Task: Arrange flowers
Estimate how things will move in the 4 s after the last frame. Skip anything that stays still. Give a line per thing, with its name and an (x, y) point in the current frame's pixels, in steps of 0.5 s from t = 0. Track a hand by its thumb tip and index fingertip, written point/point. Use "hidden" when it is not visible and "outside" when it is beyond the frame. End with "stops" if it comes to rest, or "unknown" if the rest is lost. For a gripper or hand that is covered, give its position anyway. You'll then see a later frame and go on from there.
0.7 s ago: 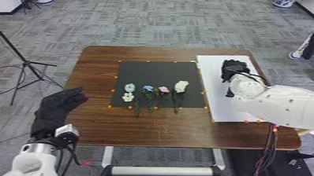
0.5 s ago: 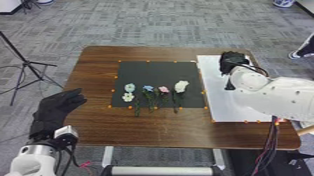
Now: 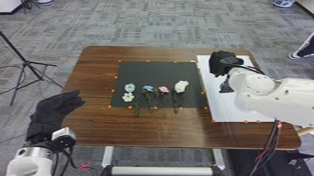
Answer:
left robot hand: (84, 102)/(79, 91) (84, 102)/(79, 91) (83, 102)/(78, 91) (83, 102)/(78, 91) (83, 101)/(78, 90) (82, 101)/(76, 90) (77, 96)/(71, 84) (73, 91)/(66, 79) (69, 87)/(61, 74)
right robot hand: (214, 73)/(211, 67) (204, 81)/(201, 76) (194, 89)/(191, 85) (187, 95)/(184, 90) (186, 97)/(183, 92) (188, 99)/(186, 93) (199, 90)/(197, 80) (209, 82)/(208, 67) (218, 75)/(217, 57)

